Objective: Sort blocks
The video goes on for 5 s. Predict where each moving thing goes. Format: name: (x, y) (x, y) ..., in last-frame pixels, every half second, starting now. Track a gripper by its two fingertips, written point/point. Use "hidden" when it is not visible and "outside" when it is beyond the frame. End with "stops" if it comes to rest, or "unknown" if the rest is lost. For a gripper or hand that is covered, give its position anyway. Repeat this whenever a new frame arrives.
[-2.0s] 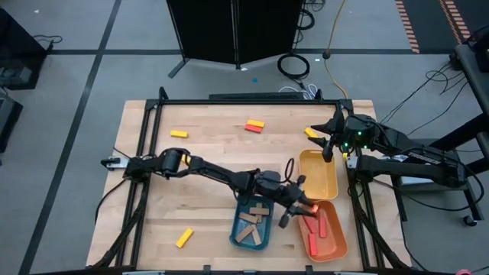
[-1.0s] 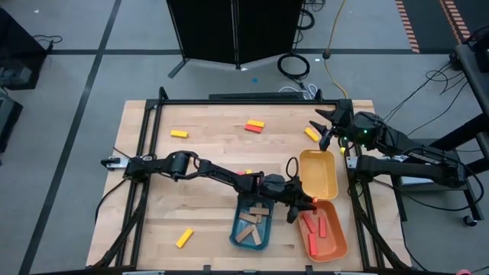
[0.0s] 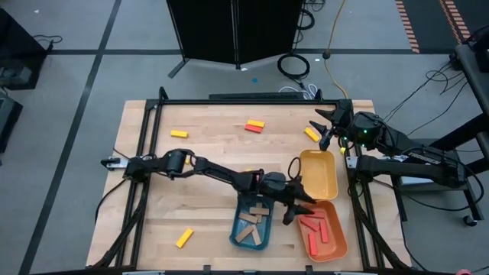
robot's left gripper: (316, 204)/(315, 213) (283, 176)/(281, 185) (253, 135)/(253, 143) (246, 126)/(246, 134) (244, 123)/(243, 131) (246, 124)/(246, 131) (245, 124)/(245, 131) (243, 121)/(243, 129) (219, 107)/(221, 114) (225, 126)/(228, 134) (219, 120)/(222, 129)
robot's right gripper: (310, 121)/(314, 114) (310, 121)/(314, 114) (310, 123)/(314, 116) (307, 124)/(311, 117) (300, 124)/(304, 118) (292, 121)/(296, 114) (289, 124)/(293, 117) (290, 130)/(293, 123) (270, 137)/(273, 131) (257, 136)/(259, 130) (254, 135)/(256, 129)

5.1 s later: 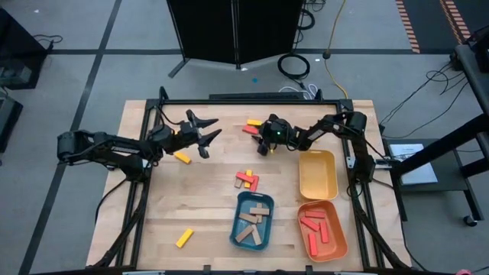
red block: (251, 130) (250, 131) (251, 131) (272, 125) (298, 142) (297, 150) (293, 150) (293, 147) (293, 151) (281, 183) (303, 226)
robot's left gripper: (219, 120)/(222, 129) (219, 121)/(222, 130) (220, 125)/(222, 134) (241, 132)/(241, 142) (275, 153)/(273, 163) (289, 145)/(288, 155) (294, 144)/(294, 154) (294, 144)/(294, 150) (293, 146)/(294, 150) (287, 183)/(288, 187) (310, 225)/(311, 230)
robot's right gripper: (252, 136)/(254, 130) (251, 136)/(253, 131) (252, 134)/(253, 133) (275, 126)/(275, 125) (301, 147)/(301, 145) (299, 155)/(299, 153) (295, 154)/(295, 152) (294, 150)/(294, 149) (294, 155)/(294, 149) (295, 159)/(295, 154) (297, 165)/(296, 160)

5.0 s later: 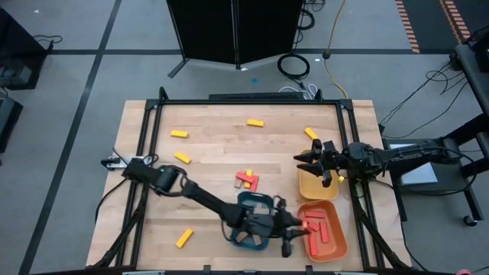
red block: (244, 177) (244, 177) (244, 177) (244, 177) (244, 177) (244, 177) hidden hidden (267, 173) (276, 172) (327, 177)
robot's left gripper: (310, 225)/(311, 230) (319, 224)/(320, 228) (318, 219)/(319, 233) (276, 186)/(273, 201) (252, 152)/(250, 166) (250, 165)/(247, 178) (249, 172)/(246, 185) (250, 176)/(249, 179) (264, 168)/(264, 171) (275, 171)/(275, 175) (280, 178)/(280, 180)
robot's right gripper: (297, 165)/(296, 160) (305, 162)/(303, 157) (307, 160)/(305, 155) (304, 164)/(302, 159) (301, 170)/(300, 165) (299, 167)/(299, 161) (299, 166)/(299, 161) stops

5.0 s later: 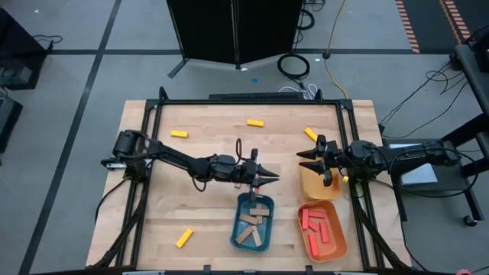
red block: (305, 219) (305, 219) (305, 219) (305, 219) (305, 219) (305, 219) (307, 218) (310, 216) (312, 209) stops
orange tray: (322, 231) (322, 231) (322, 231) (322, 231) (322, 231) (322, 231) (326, 227) (332, 222) stops
robot's left gripper: (279, 177)/(279, 180) (281, 181)/(281, 181) (277, 172)/(277, 173) (264, 159)/(264, 160) (263, 154)/(263, 155) (263, 154)/(263, 154) (263, 153)/(263, 154) (263, 154)/(263, 155) (263, 154)/(263, 155) (247, 144)/(247, 145) (244, 130)/(244, 131)
robot's right gripper: (299, 162)/(298, 157) (299, 162)/(299, 157) (318, 161)/(320, 158) (326, 171)/(326, 167) (335, 175)/(334, 173) (333, 178)/(332, 172) (338, 181)/(338, 181) (333, 184)/(333, 184) (328, 178)/(328, 178) (325, 172)/(326, 171) (318, 173)/(328, 169)

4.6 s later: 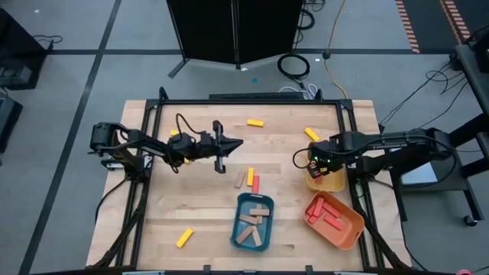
red block: (318, 207) (318, 207) (318, 207) (318, 207) (318, 207) (318, 207) (318, 207) (317, 207) (315, 210) (312, 212) (311, 215)
red block: (312, 209) (312, 209) (312, 209) (312, 209) (312, 209) (312, 209) (312, 209) (312, 209) (309, 212) (306, 215) (304, 218)
red block: (319, 176) (320, 176) (321, 176) (322, 174) (318, 166) hidden (328, 221) (328, 225) (327, 229) (326, 234) (325, 237)
orange tray: (334, 220) (334, 220) (334, 220) (334, 220) (334, 220) (334, 220) (334, 220) (334, 220) (330, 224) (326, 229) (324, 232)
robot's left gripper: (243, 142)/(243, 143) (243, 124)/(243, 125) (242, 119)/(242, 120) (240, 120)/(240, 120) (240, 123)/(240, 124) (242, 125)/(242, 126) (244, 127)/(244, 128) (243, 128)/(243, 129) stops
robot's right gripper: (322, 172)/(326, 170) (314, 173)/(324, 169) (313, 173)/(323, 171) (315, 172)/(316, 171) (313, 158)/(313, 158) (314, 197)/(315, 196) (326, 220)/(327, 219) (332, 217)/(337, 211) (341, 207)/(346, 201) (339, 213)/(341, 211) (333, 230)/(333, 230)

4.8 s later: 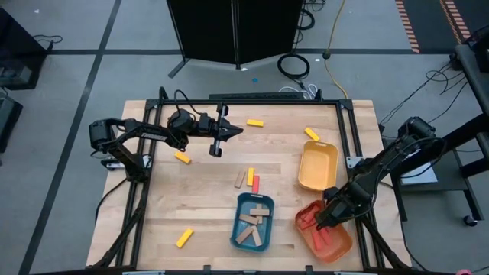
red block: (304, 217) (304, 218) (305, 220) (305, 220) (306, 219) (311, 214) (311, 214) (311, 214) (311, 214) (314, 211) (314, 211)
robot's right gripper: (336, 222)/(336, 222) (338, 228)/(338, 228) (343, 218)/(343, 218) (318, 213)/(318, 213) (323, 211)/(323, 211) (329, 208)/(329, 208) (326, 211)/(327, 211) (323, 214)/(331, 210) (327, 211)/(327, 211) (336, 210)/(336, 210) (332, 204)/(332, 204)

